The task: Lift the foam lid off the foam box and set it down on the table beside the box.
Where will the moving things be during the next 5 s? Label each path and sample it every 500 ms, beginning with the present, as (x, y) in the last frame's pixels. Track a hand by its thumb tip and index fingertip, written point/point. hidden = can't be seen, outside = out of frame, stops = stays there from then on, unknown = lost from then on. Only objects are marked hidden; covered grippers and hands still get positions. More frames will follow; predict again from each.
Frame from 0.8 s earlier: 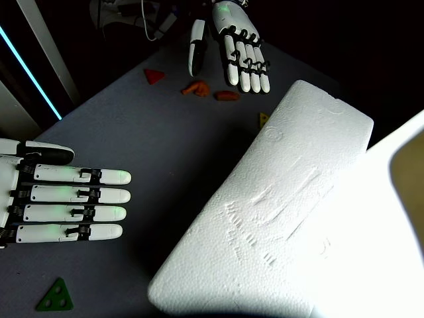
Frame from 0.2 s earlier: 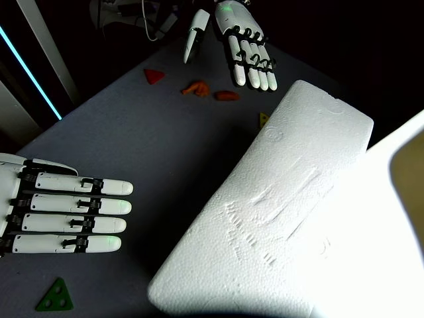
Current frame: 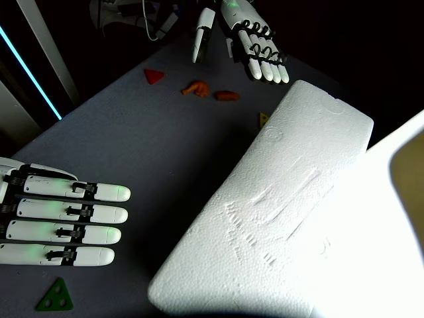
left robot hand: (78, 181)/(131, 193) (73, 204)/(115, 233) (90, 229)/(129, 292) (103, 255)/(132, 305) (116, 282)/(136, 317) (133, 274)/(160, 317) (146, 263)/(178, 317) (155, 256)/(190, 317) (164, 252)/(200, 317) (170, 252)/(203, 317) (171, 255)/(203, 317)
right robot hand: (195, 63)/(258, 79) (218, 59)/(291, 60) (244, 60)/(324, 52) (253, 74)/(331, 68) (262, 88)/(338, 83) (261, 96)/(337, 94) (262, 99)/(338, 101) (265, 101)/(339, 104) (269, 104)/(341, 106) (272, 106)/(343, 107) (275, 105)/(344, 107)

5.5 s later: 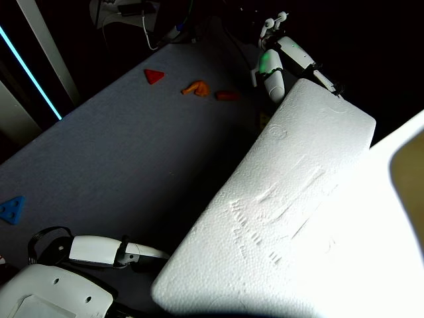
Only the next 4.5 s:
white foam lid: (284, 210) (279, 197) (274, 184) (251, 173) (228, 162) (207, 154) (187, 148) (173, 155) (171, 169) (169, 183)
left robot hand: (172, 260)/(201, 317) (161, 242)/(207, 316) (150, 224)/(212, 314) (117, 207)/(173, 291) (83, 191)/(134, 268) (67, 183)/(110, 250) (55, 178)/(92, 236) (47, 178)/(85, 232) (49, 176)/(87, 231) (51, 174)/(89, 230)
right robot hand: (278, 103)/(344, 106) (276, 87)/(344, 85) (274, 72)/(343, 65) (258, 62)/(329, 53) (242, 51)/(314, 41) (227, 44)/(298, 36) (212, 40)/(281, 37) (199, 45)/(265, 52) (199, 47)/(265, 59) (199, 49)/(266, 65)

